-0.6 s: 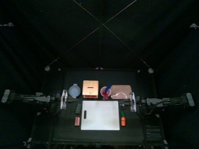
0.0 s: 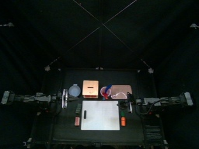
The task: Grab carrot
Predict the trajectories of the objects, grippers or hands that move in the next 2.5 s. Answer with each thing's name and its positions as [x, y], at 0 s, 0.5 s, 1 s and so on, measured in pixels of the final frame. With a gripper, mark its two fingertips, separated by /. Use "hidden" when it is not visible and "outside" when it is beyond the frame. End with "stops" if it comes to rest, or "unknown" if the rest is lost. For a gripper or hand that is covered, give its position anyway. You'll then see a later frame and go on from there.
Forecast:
right gripper: [117, 105]/[118, 105] [126, 109]/[127, 111] [128, 112]/[130, 116] [125, 114]/[127, 118] [123, 116]/[124, 121] [121, 118]/[123, 123]

